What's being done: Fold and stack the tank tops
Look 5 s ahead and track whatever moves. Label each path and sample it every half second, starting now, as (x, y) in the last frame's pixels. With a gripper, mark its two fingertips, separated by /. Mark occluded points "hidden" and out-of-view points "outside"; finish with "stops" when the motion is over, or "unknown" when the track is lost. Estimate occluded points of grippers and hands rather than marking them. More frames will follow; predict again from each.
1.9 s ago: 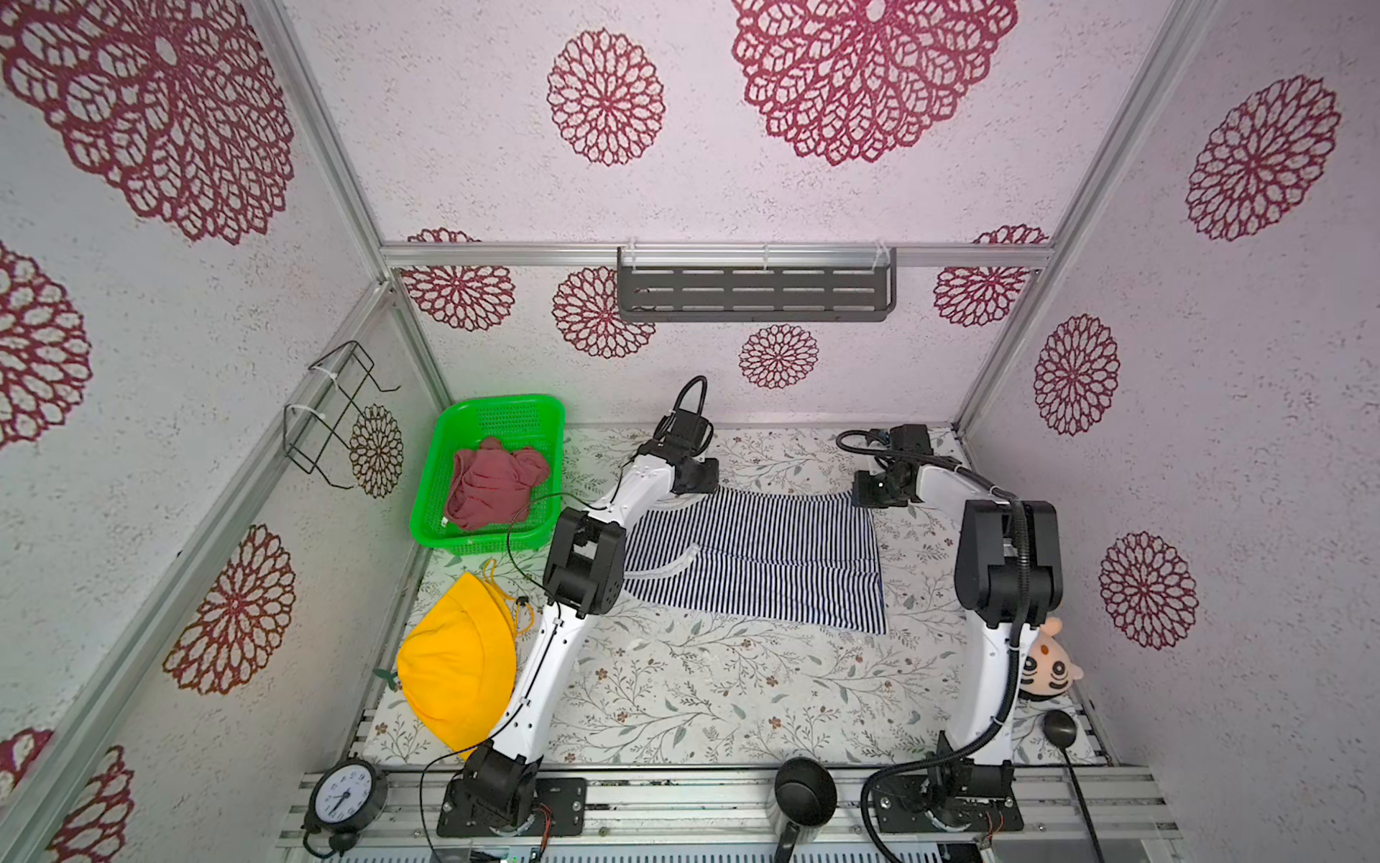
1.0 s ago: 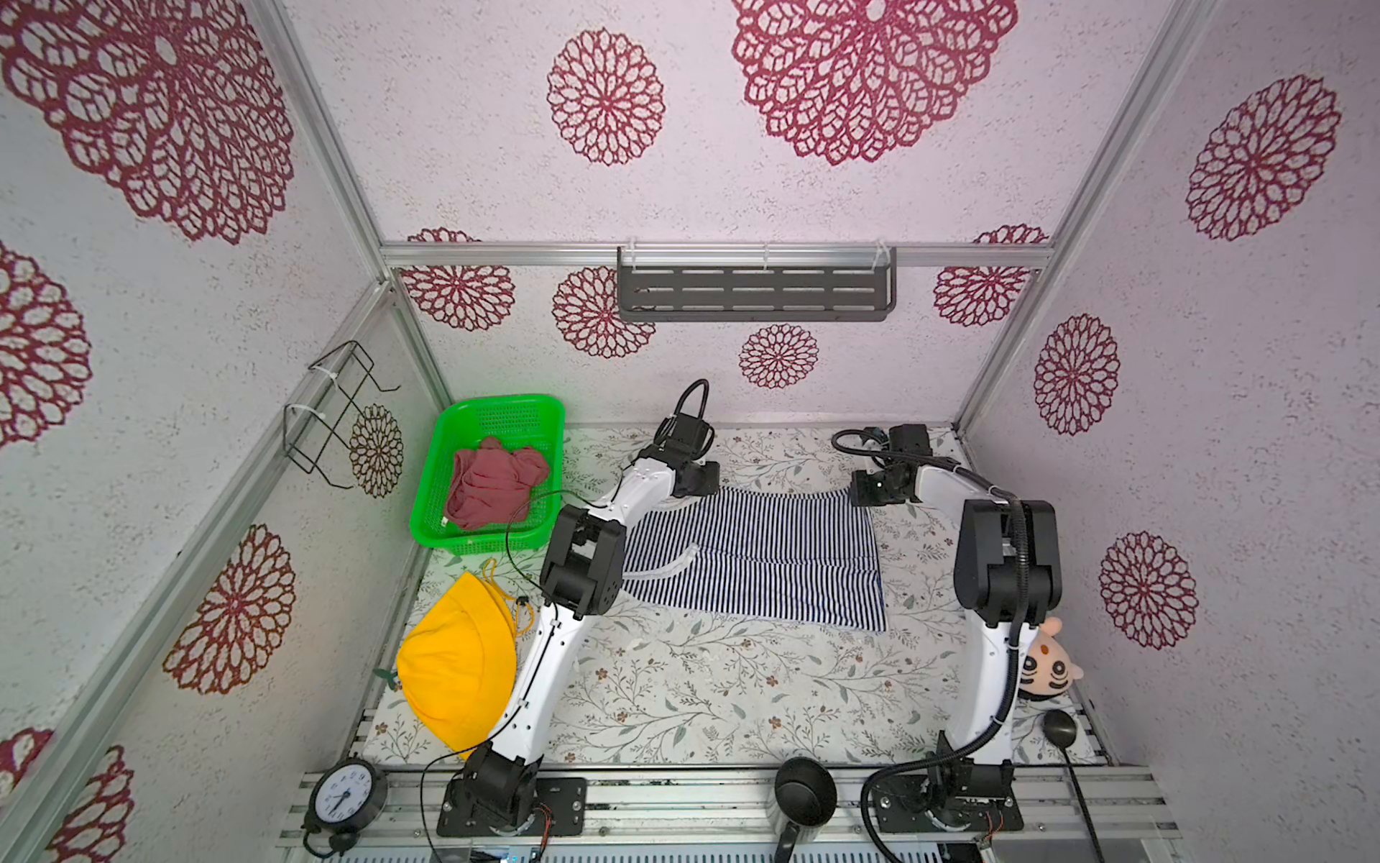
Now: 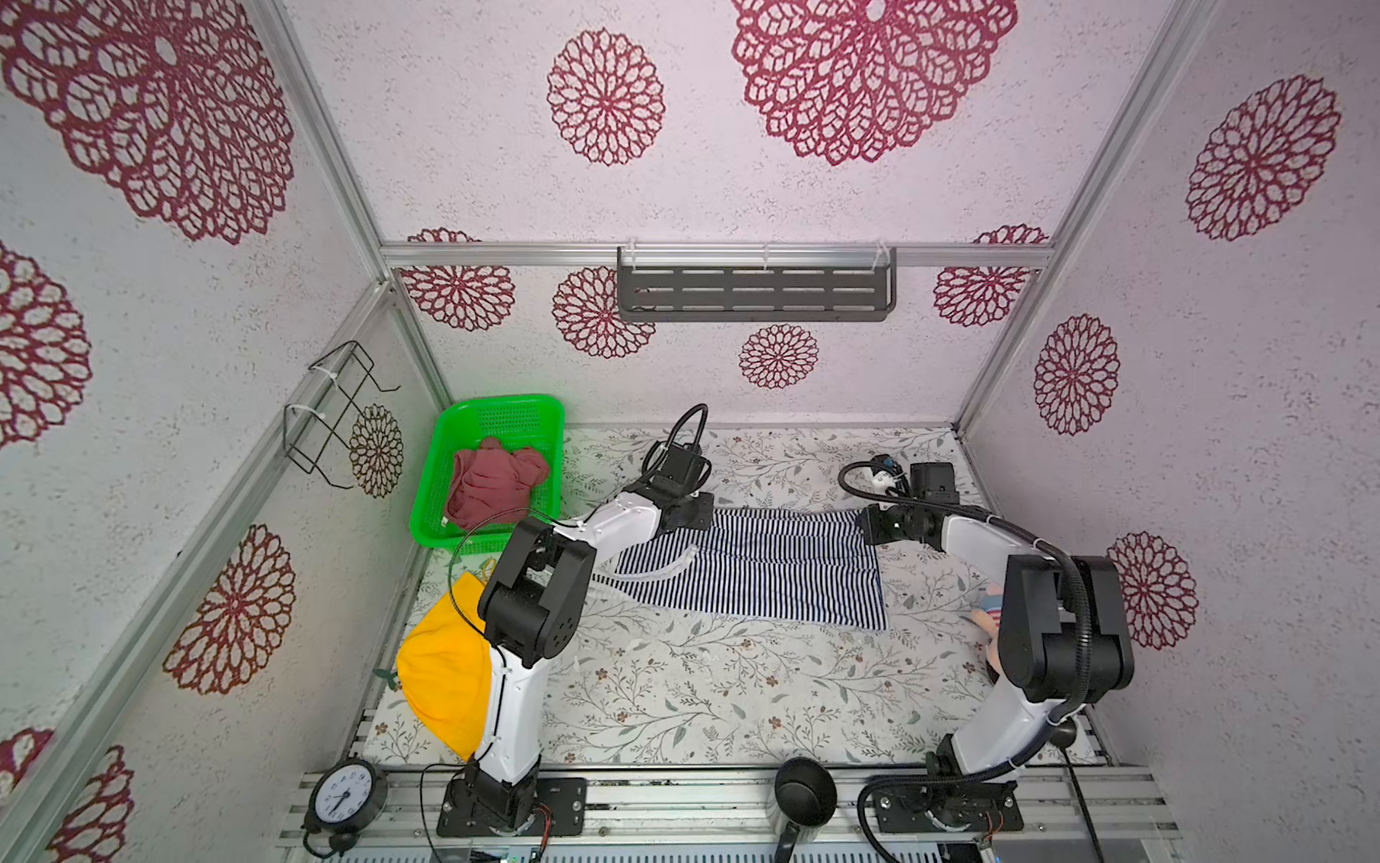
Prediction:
navy and white striped tank top: (755, 563) (755, 570) (755, 578) (755, 578) (753, 578) (754, 579) (755, 580) (752, 581) (736, 595) (724, 605) (714, 615)
robot's left gripper: (698, 508)/(699, 509) (695, 512)/(696, 512) (688, 544)/(690, 544) (668, 542)/(695, 545) (703, 554)/(725, 554) (663, 564)/(702, 562) (688, 542)/(717, 539) (683, 525)/(715, 519) (697, 504)/(734, 501) (620, 516)/(662, 506) (615, 560)/(646, 547)
robot's right gripper: (859, 520)/(860, 520) (865, 543)/(866, 543) (871, 560)/(871, 560) (872, 571)/(893, 574) (840, 579)/(849, 581) (880, 585)/(891, 589) (844, 554)/(852, 556) (859, 550)/(866, 552) (841, 595)/(848, 597) (803, 613)/(819, 613) (774, 602)/(786, 599)

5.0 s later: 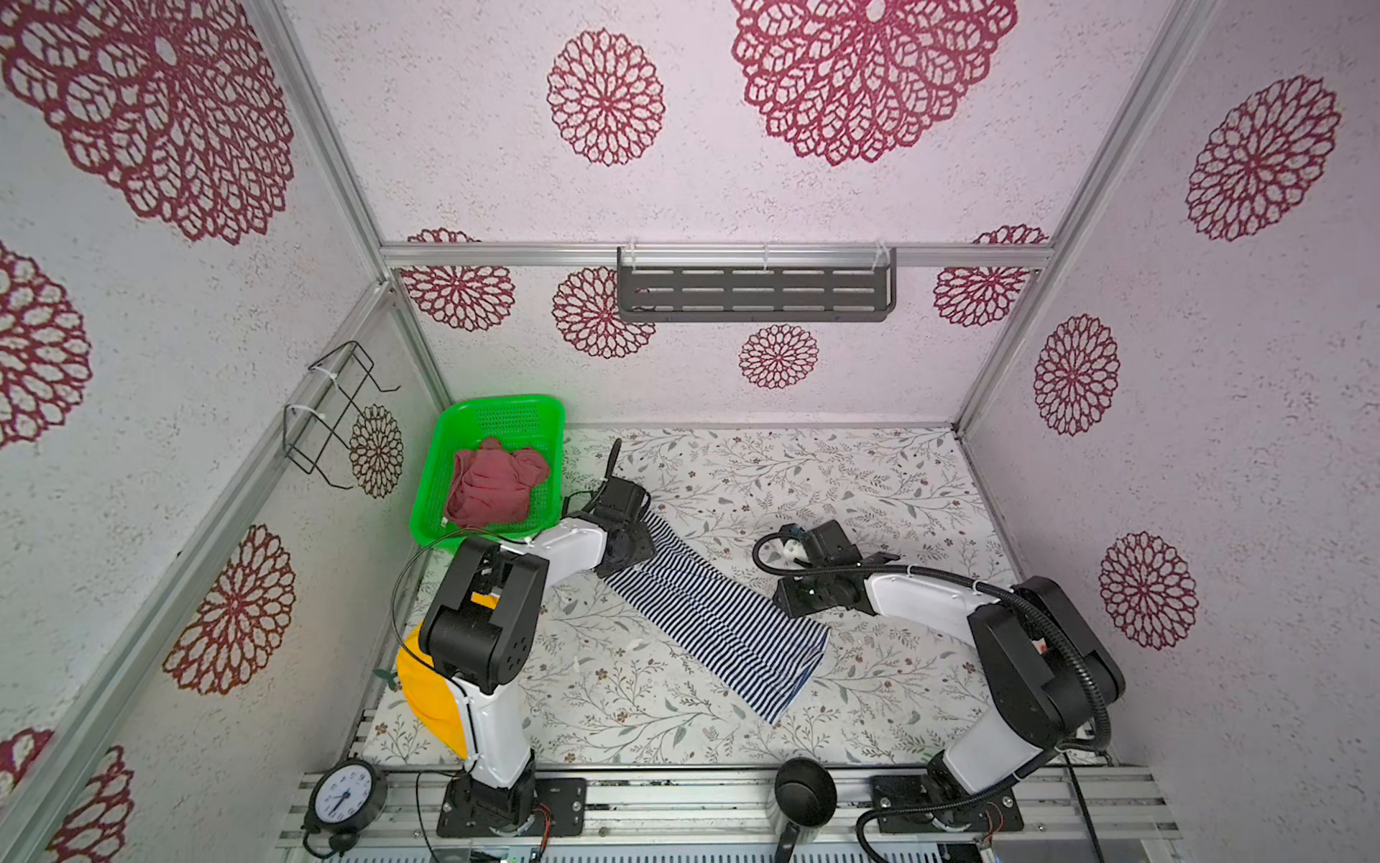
navy and white striped tank top: (714, 615) (716, 587) (714, 570) (716, 587) (716, 587) (716, 587) (716, 587) (716, 587) (714, 582) (710, 567) (707, 548)
robot's left gripper: (615, 560)/(646, 547) (659, 507)/(687, 496) (701, 491)/(733, 485) (669, 493)/(714, 487) (645, 624)/(678, 615) (655, 696)/(684, 682) (670, 703)/(689, 693) (672, 710)/(689, 701) (676, 705)/(677, 704) (676, 643)/(677, 643) (674, 580)/(675, 580)
robot's right gripper: (774, 602)/(786, 599) (780, 613)/(789, 612) (761, 646)/(773, 646) (772, 640)/(785, 641) (769, 659)/(789, 659) (770, 676)/(791, 677) (772, 685)/(790, 686) (775, 685)/(788, 687) (781, 688)/(782, 688) (761, 641)/(761, 641) (752, 568)/(753, 567)

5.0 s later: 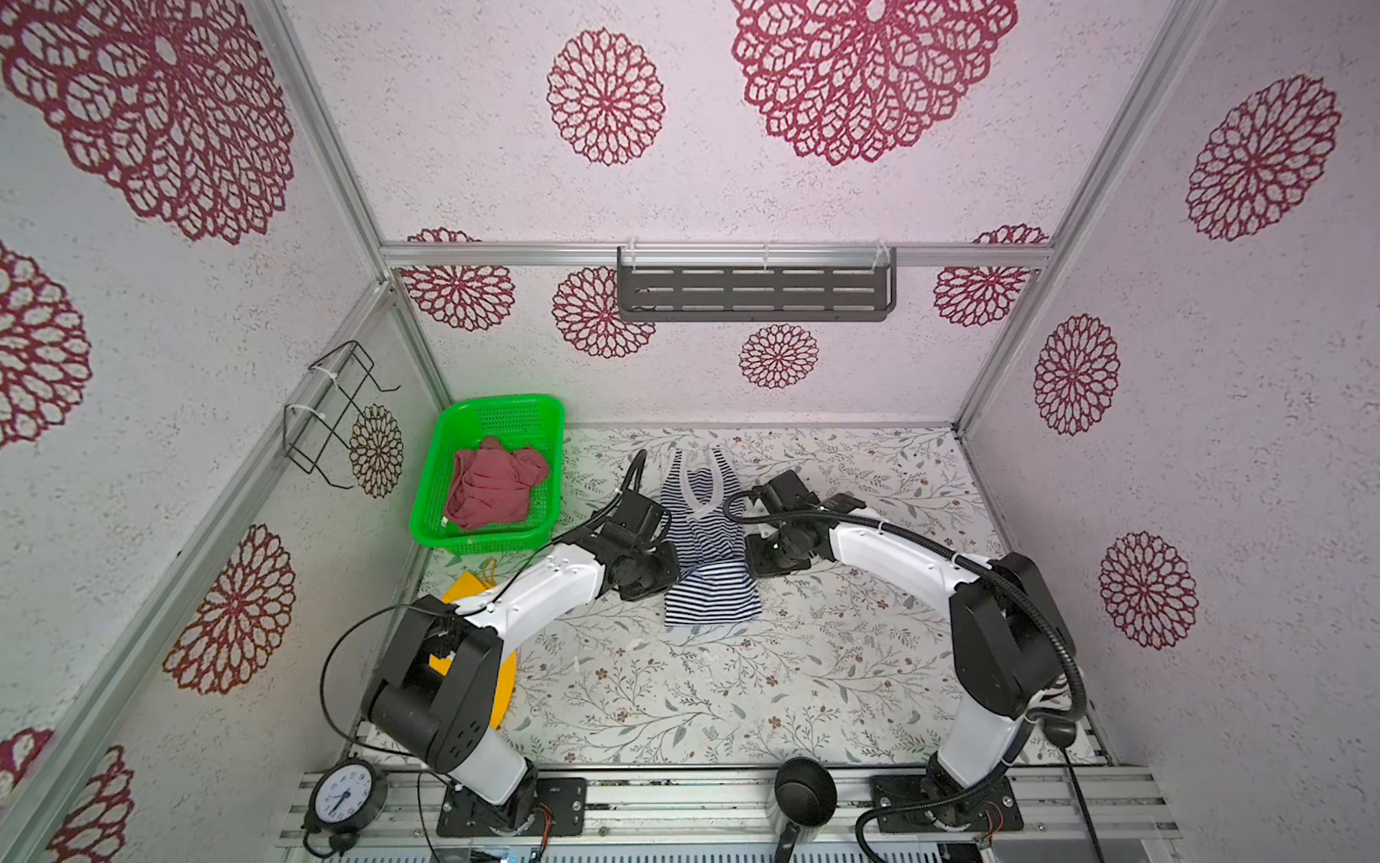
robot's left gripper: (674, 580)/(675, 580) (666, 540)/(666, 540) (637, 523)/(668, 510) (642, 555)/(665, 543) (655, 555)/(665, 549) (659, 541)/(666, 538) (659, 547)/(672, 539) (669, 544)/(670, 543) (674, 513)/(675, 513) (668, 524)/(669, 523) (664, 508)/(683, 496)
robot's right gripper: (752, 568)/(753, 567) (743, 533)/(744, 533) (744, 522)/(764, 519) (734, 529)/(750, 528) (735, 535)/(740, 535) (742, 532)/(742, 532) (746, 531)/(746, 531) (746, 532)/(747, 532) (749, 519)/(749, 519) (747, 528)/(747, 528) (745, 511)/(754, 512)

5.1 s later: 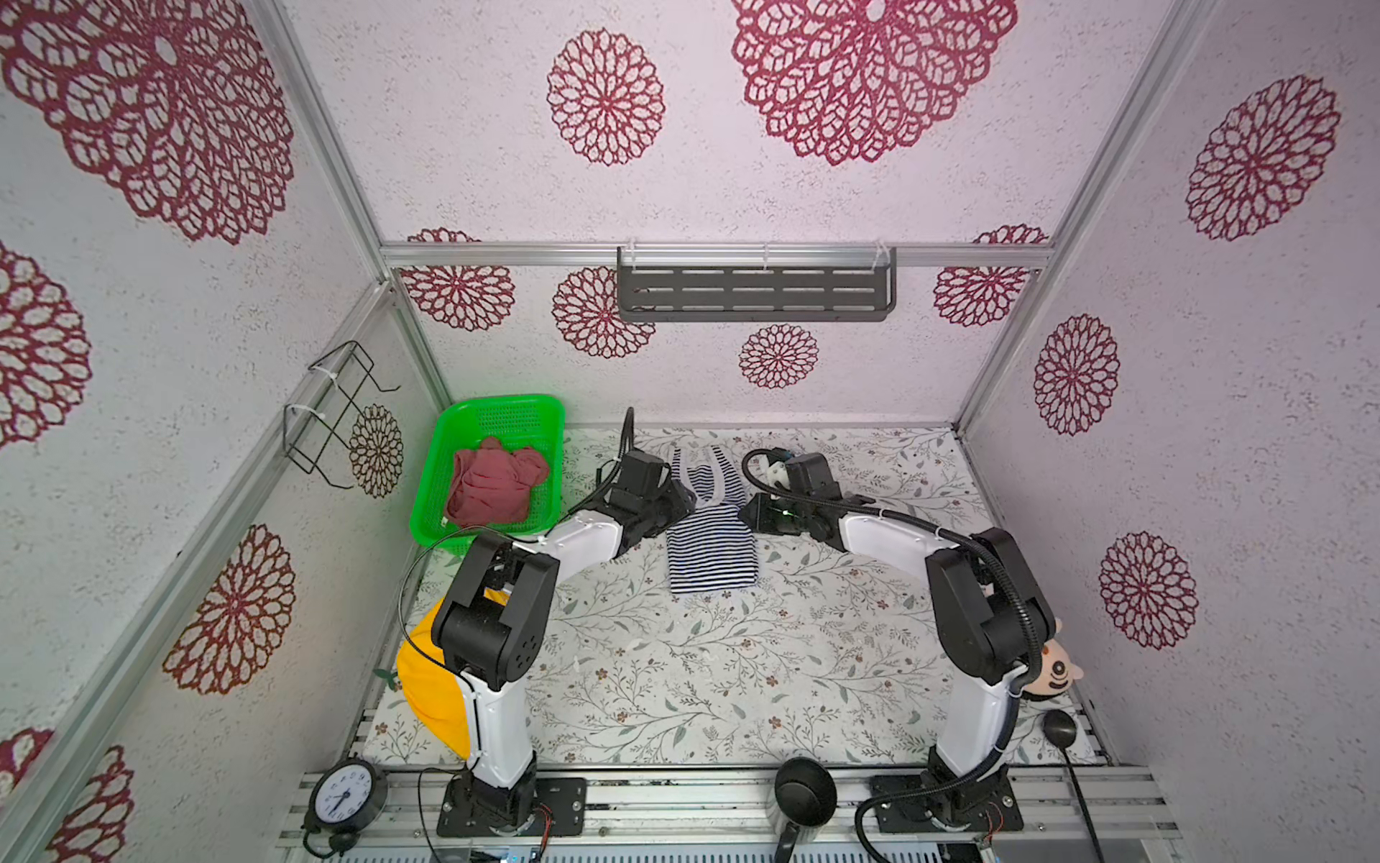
navy and white striped tank top: (709, 522) (709, 523) (709, 526) (709, 526) (709, 527) (708, 528) (702, 522) (696, 518) (689, 523) (677, 533) (668, 531)
robot's left gripper: (677, 509)/(695, 498) (672, 542)/(688, 529) (643, 577)/(669, 557) (662, 606)/(686, 587) (675, 592)/(689, 577) (670, 593)/(671, 592) (661, 588)/(662, 587) (654, 533)/(656, 533) (652, 525)/(653, 524) (639, 532)/(640, 531) (625, 514)/(626, 513)
robot's right gripper: (739, 514)/(745, 515) (747, 542)/(748, 542) (750, 568)/(763, 573) (754, 574)/(774, 580) (739, 581)/(755, 587) (745, 589)/(746, 590) (742, 587)/(743, 587) (729, 533)/(730, 533) (716, 522)/(717, 522) (708, 544)/(709, 544) (693, 518)/(694, 518)

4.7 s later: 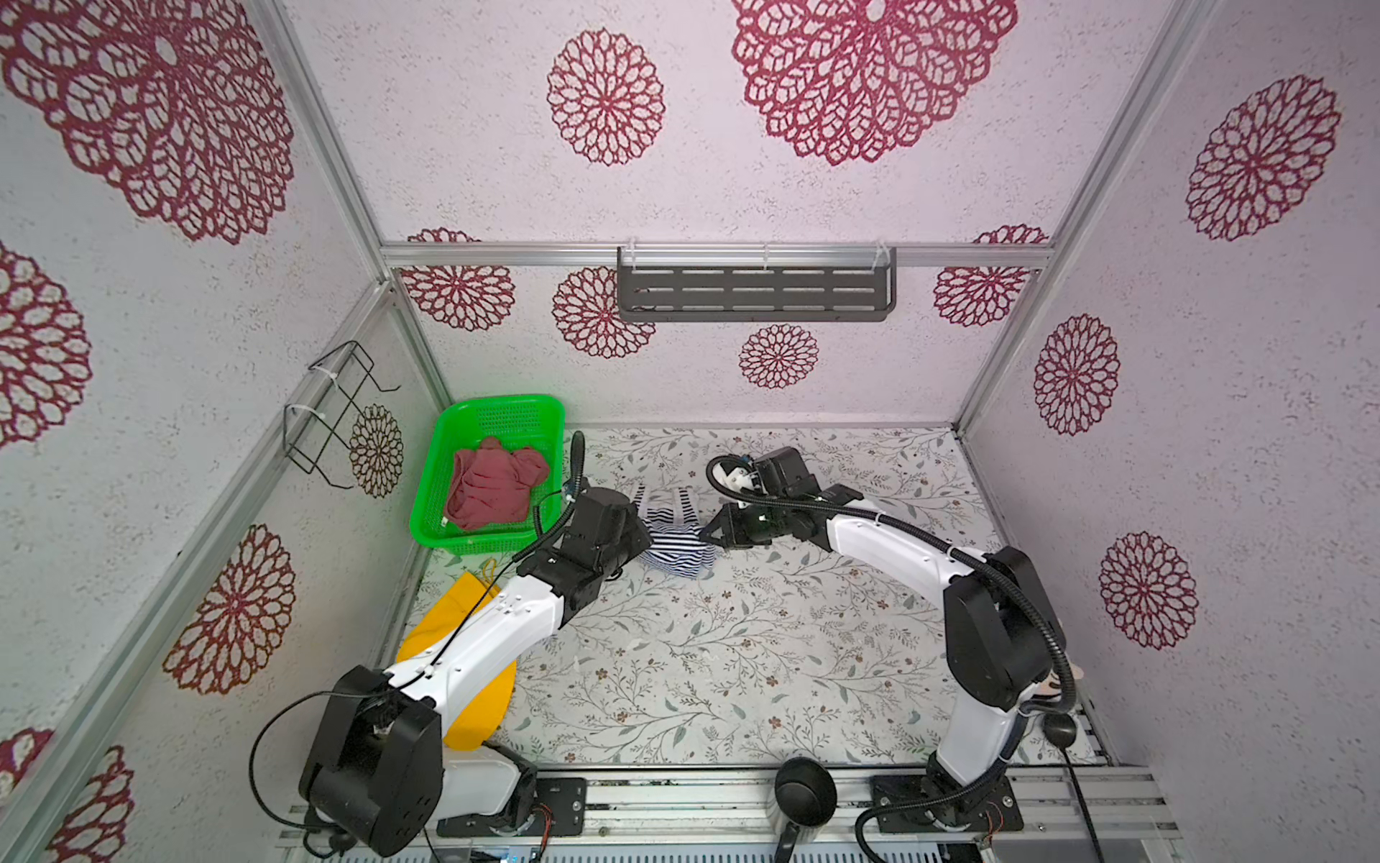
navy and white striped tank top: (675, 535) (664, 528) (655, 522) (655, 522) (655, 522) (655, 522) (658, 524) (715, 515) (831, 496) (914, 488) (920, 488)
robot's left gripper: (636, 526)/(637, 525) (623, 502)/(624, 501) (602, 490)/(624, 468) (620, 530)/(641, 510) (611, 520)/(639, 498) (594, 533)/(632, 508) (619, 532)/(636, 520) (660, 541)/(692, 521) (644, 496)/(685, 473) (564, 510)/(609, 483) (497, 497)/(547, 467)
robot's right gripper: (702, 536)/(703, 536) (688, 506)/(689, 506) (698, 480)/(720, 483) (661, 529)/(668, 529) (699, 535)/(710, 537) (690, 503)/(717, 507) (671, 517)/(693, 522) (716, 524)/(718, 524) (858, 497)/(860, 497) (936, 486)/(939, 486) (922, 484)/(966, 486)

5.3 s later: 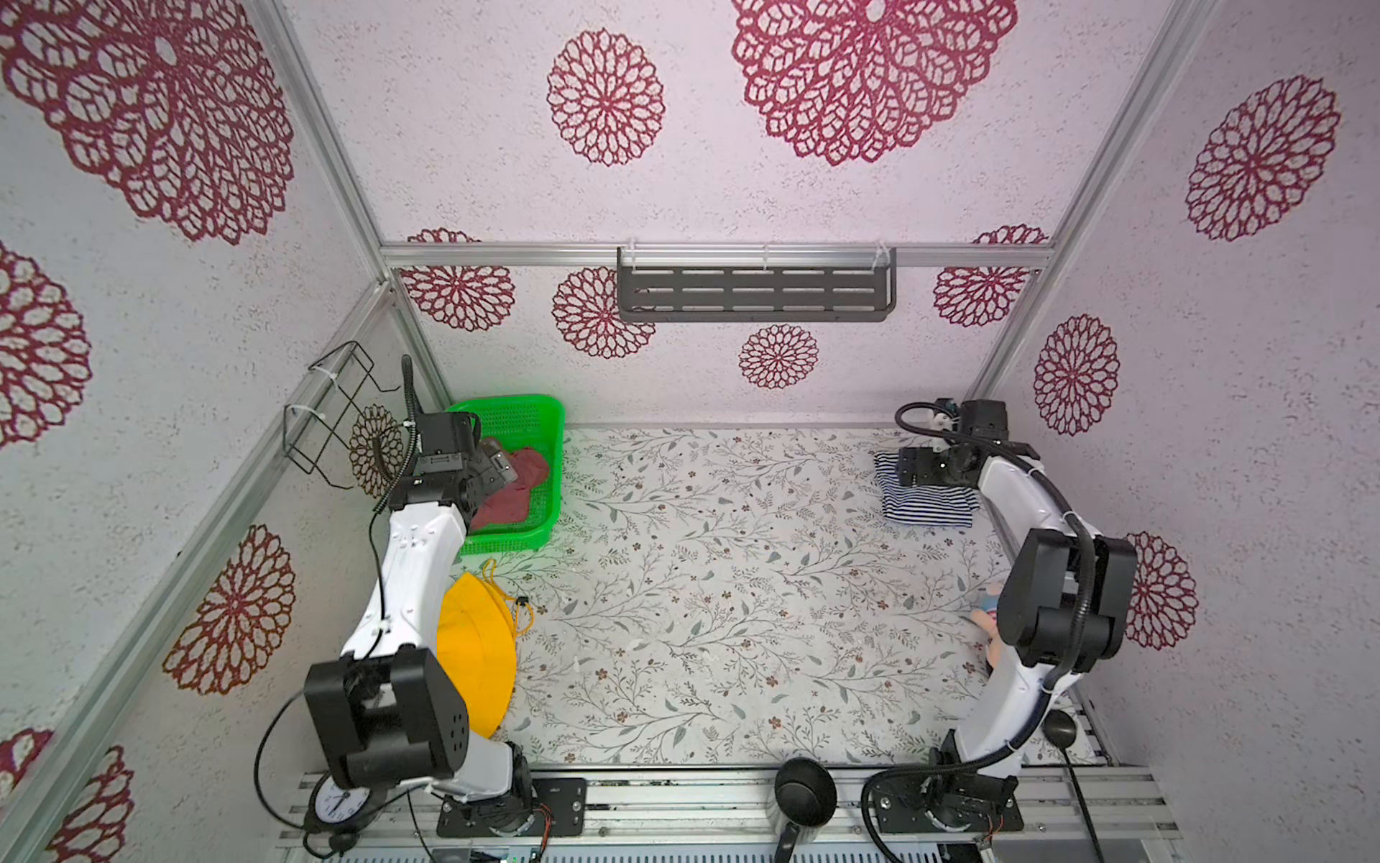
dusty red tank top: (494, 485) (494, 485) (498, 479) (627, 438) (679, 517) (686, 539) (692, 532) (699, 524) (701, 530) (701, 540) (714, 511)
robot's left gripper: (442, 496)/(492, 464) (451, 481)/(488, 461) (486, 466)/(488, 465) (588, 363)/(591, 362) (608, 489)/(647, 470) (625, 551)/(643, 542) (637, 572)/(667, 555) (648, 552)/(649, 551) (588, 473)/(589, 472) (554, 460)/(555, 460) (616, 391)/(617, 390)
robot's right gripper: (896, 469)/(946, 469) (827, 541)/(873, 539) (834, 547)/(876, 549) (836, 547)/(873, 552) (841, 555)/(876, 564) (794, 592)/(802, 592) (754, 569)/(776, 570) (774, 542)/(775, 542) (823, 488)/(823, 488) (846, 487)/(847, 487) (873, 434)/(874, 433)

